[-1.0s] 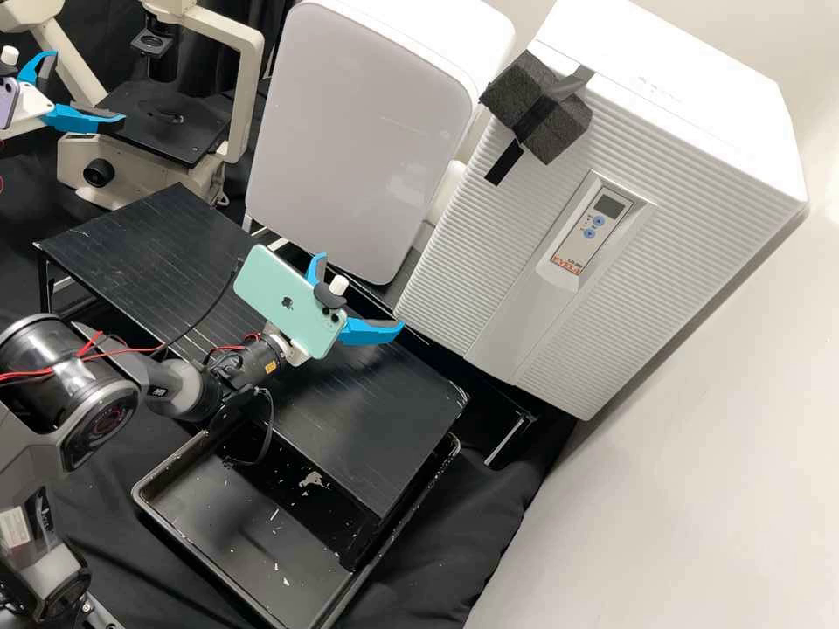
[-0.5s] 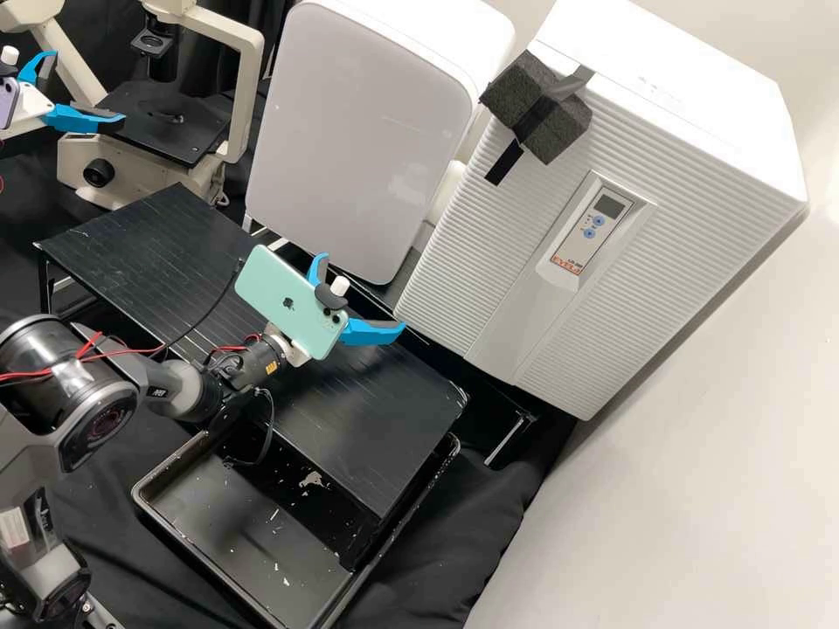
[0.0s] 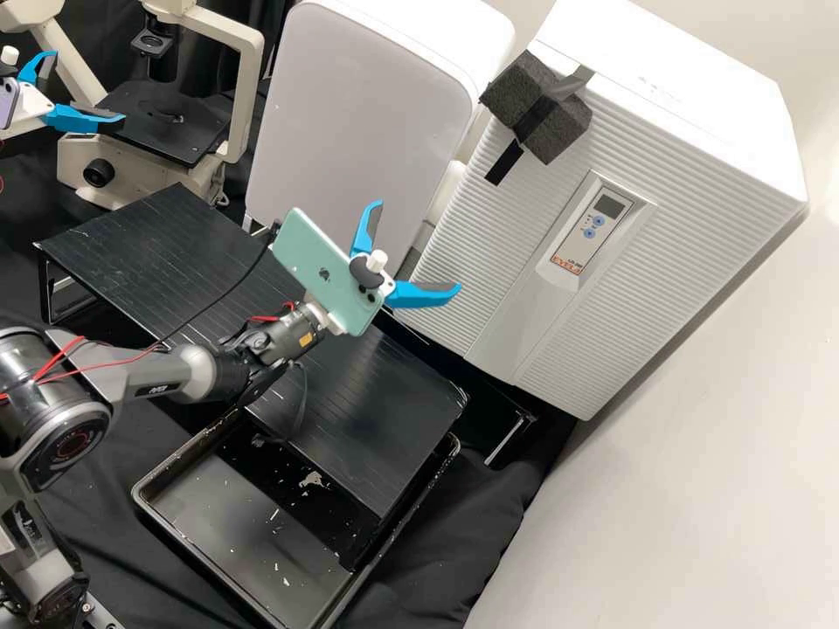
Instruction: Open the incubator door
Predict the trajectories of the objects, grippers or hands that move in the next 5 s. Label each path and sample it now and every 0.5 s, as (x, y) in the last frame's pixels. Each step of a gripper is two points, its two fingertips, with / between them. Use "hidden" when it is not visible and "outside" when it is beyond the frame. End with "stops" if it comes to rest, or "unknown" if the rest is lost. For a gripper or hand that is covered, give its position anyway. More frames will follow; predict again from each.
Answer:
right blue gripper: (381, 202)/(460, 286) (435, 186)/(507, 279) (445, 197)/(515, 288) (448, 192)/(523, 285) (450, 170)/(528, 270) (448, 170)/(525, 266) (454, 179)/(530, 272) (457, 181)/(524, 259) (458, 179)/(510, 241) (452, 174)/(500, 234) (450, 176)/(502, 240)

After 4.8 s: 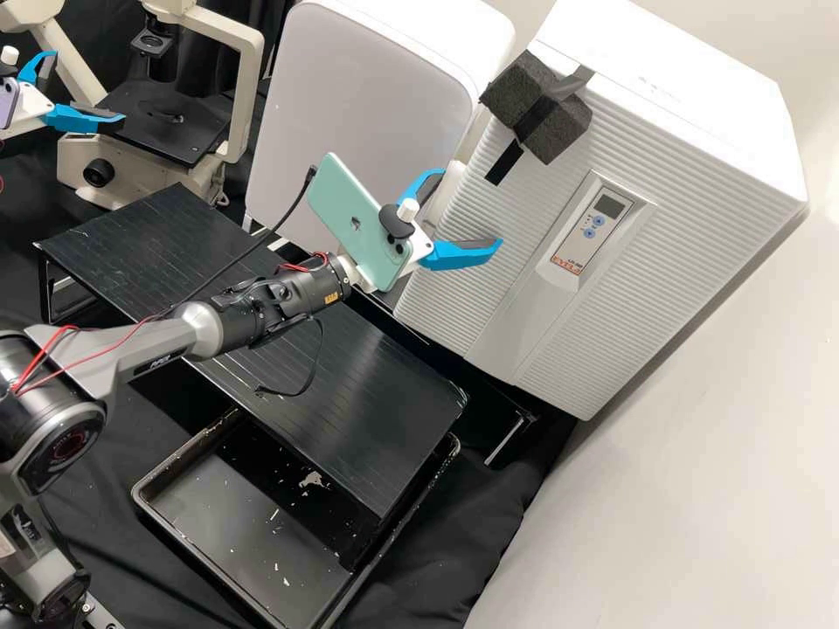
white ribbed incubator door: (578, 245) (578, 245) (578, 245) (578, 246) (578, 249) (578, 263) (580, 280) (584, 291) (586, 294) (588, 297) (608, 322)
right blue gripper: (446, 170)/(502, 240) (458, 185)/(502, 241) (457, 185)/(500, 237) (456, 187)/(497, 235) (453, 194)/(490, 236) (450, 225)/(475, 261) (430, 264)/(440, 287) (411, 271)/(415, 281) (427, 286)/(428, 292) (453, 324)/(455, 332) (468, 358)/(469, 367)

